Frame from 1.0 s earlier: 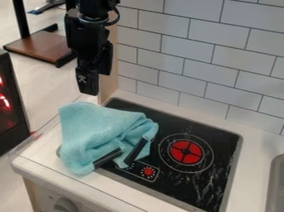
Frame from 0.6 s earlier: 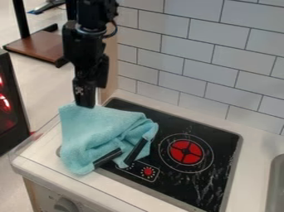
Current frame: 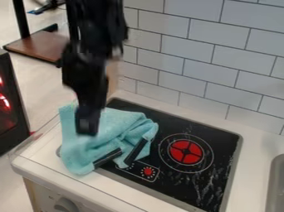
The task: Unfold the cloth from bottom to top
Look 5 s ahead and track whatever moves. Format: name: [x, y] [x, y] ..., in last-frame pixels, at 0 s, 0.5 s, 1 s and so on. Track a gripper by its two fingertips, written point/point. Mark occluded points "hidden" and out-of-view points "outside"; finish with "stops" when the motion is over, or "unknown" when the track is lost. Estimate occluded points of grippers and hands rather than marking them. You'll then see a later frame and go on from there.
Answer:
light blue cloth: [104, 135] [104, 135] [104, 135] [104, 136] [103, 136] [104, 137] [104, 137] [110, 134] [116, 122] [121, 122] [123, 121]
black robot gripper: [87, 134]/[99, 110] [88, 165]/[100, 143] [93, 175]/[105, 153] [97, 174]/[109, 153] [92, 173]/[103, 156] [89, 166]/[97, 155] [87, 158]/[90, 153] [85, 139]/[88, 134] [102, 95]/[106, 90] [118, 96]/[121, 91] [128, 95]/[131, 90]

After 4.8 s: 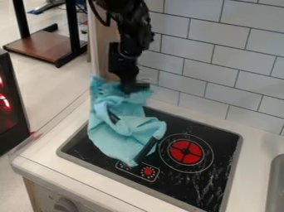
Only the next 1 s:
black robot gripper: [127, 96]/[130, 91] [129, 94]/[132, 89] [131, 91]/[134, 87]

